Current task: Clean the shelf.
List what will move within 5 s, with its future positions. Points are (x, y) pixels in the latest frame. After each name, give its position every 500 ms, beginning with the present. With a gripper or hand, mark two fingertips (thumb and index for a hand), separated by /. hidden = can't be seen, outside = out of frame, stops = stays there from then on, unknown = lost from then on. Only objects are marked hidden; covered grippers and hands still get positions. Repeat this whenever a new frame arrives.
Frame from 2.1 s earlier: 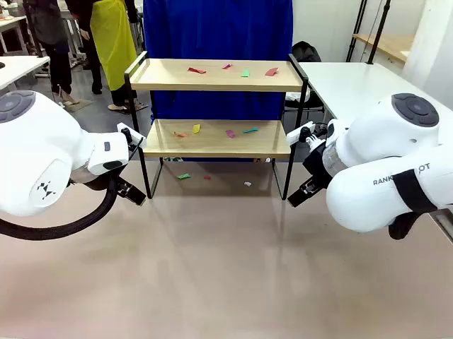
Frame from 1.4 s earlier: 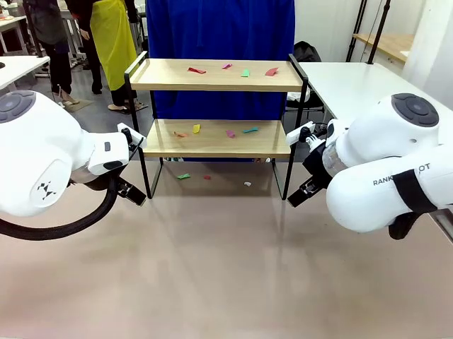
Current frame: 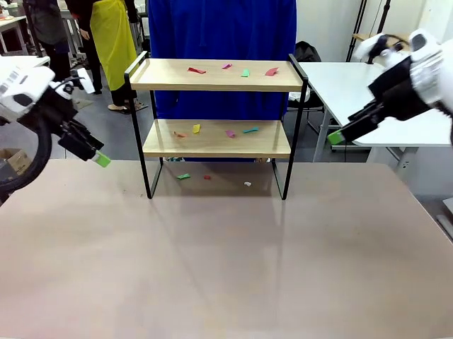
robot's left gripper: (105, 164)/(101, 147) (103, 167)/(102, 150) (101, 163)/(101, 146) (90, 157)/(96, 143) (89, 156)/(99, 142) (88, 157)/(99, 144) (86, 154)/(98, 140) (86, 146)/(94, 128) (76, 140)/(84, 122) (67, 135)/(75, 116) (65, 134)/(73, 115)
robot's right gripper: (342, 128)/(321, 146) (358, 130)/(342, 147) (357, 126)/(341, 144) (373, 117)/(361, 130) (379, 117)/(376, 132) (380, 121)/(378, 137) (376, 136)/(375, 151) (376, 133)/(376, 150) (377, 129)/(377, 145) (379, 122)/(379, 139) (379, 120)/(380, 137)

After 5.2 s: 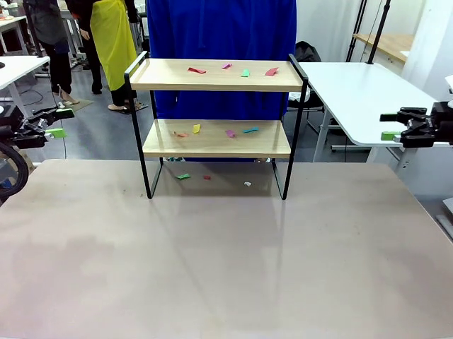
turquoise microfiber duster: hidden hidden (127, 95) (118, 96) (114, 97) (118, 100) (118, 97) (115, 93) (113, 88) stops
human hand: outside outside (122, 86)/(110, 95) (109, 91)/(98, 101) (103, 93)/(93, 104) (108, 96)/(98, 107) (108, 93)/(98, 104) (104, 89)/(94, 101) (101, 86)/(91, 97) stops
robot's left gripper: (65, 134)/(73, 114) (65, 134)/(73, 115) (65, 134)/(73, 115) (65, 134)/(73, 115) (65, 134)/(73, 115) (65, 134)/(73, 115) (65, 134)/(73, 115) (61, 131)/(68, 113) (36, 101)/(41, 87) (44, 86)/(38, 77) (38, 91)/(34, 82)

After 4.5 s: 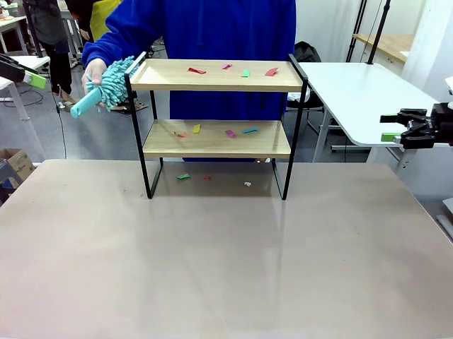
robot's left gripper: (44, 86)/(38, 77) (38, 91)/(34, 82) (37, 70)/(22, 62) (75, 81)/(48, 77) (95, 90)/(62, 84) (103, 98)/(69, 90) (100, 112)/(80, 108) (95, 110)/(76, 107) (92, 107)/(87, 107) (88, 108)/(83, 107) (89, 110)/(84, 110)

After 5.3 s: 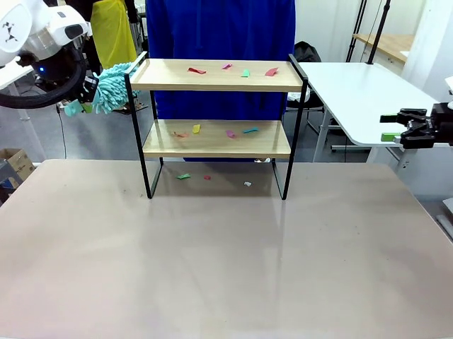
turquoise microfiber duster: (108, 89) (101, 89) (68, 89) (48, 106) (42, 151) (41, 179) (45, 181) (50, 182) stops
human hand: outside outside outside outside outside outside outside (202, 65)/(211, 62) (249, 52)/(252, 47) (246, 58)/(252, 61) (246, 58)/(252, 61)
robot's left gripper: (89, 110)/(84, 110) (88, 110)/(83, 110) (24, 99)/(20, 97) outside outside outside stops

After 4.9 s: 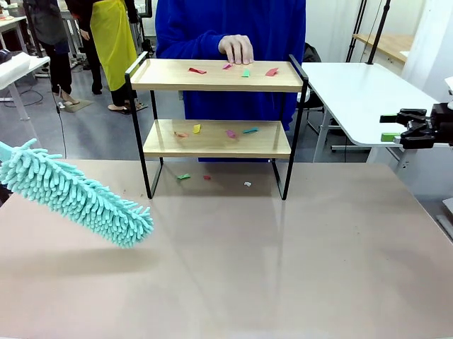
turquoise microfiber duster: (50, 182) (52, 182) (131, 123) (209, 60) (273, 23) (263, 21) (291, 23) (305, 27) (309, 35) (297, 52) (290, 66)
robot's left gripper: outside outside outside (91, 50)/(92, 50) (221, 35)/(215, 34) (221, 31)/(214, 31) (294, 23)/(284, 23) (312, 43)/(304, 43) (320, 51)/(313, 52) (309, 68)/(302, 69) (304, 89)/(298, 90)

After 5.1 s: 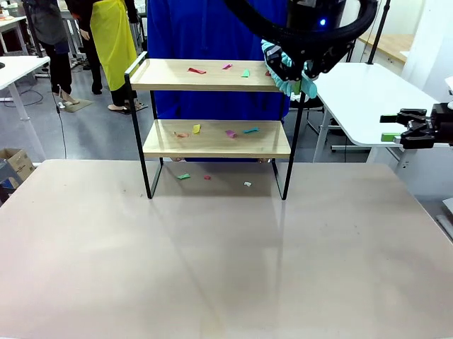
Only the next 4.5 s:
turquoise microfiber duster: (290, 69) (290, 71) (249, 70) (198, 67) (147, 65) (132, 50) (138, 42) (138, 50) (145, 59) (142, 75)
red paper scrap: (197, 71) (197, 71) hidden hidden hidden hidden (171, 131) stops
magenta paper scrap: (227, 66) (227, 66) hidden hidden hidden hidden (185, 131) stops
green paper scrap: (246, 73) (246, 73) hidden hidden hidden (144, 147) stops
coral pink paper scrap: (272, 72) (272, 72) hidden hidden hidden (138, 136) (140, 197) stops
robot's left gripper: (304, 90)/(298, 91) (305, 91)/(298, 92) (277, 88)/(270, 88) (214, 87)/(208, 86) (154, 84)/(148, 82) (127, 68)/(120, 65) (138, 60)/(131, 57) (149, 52)/(143, 49) (118, 60)/(113, 56) (51, 76)/(50, 71)

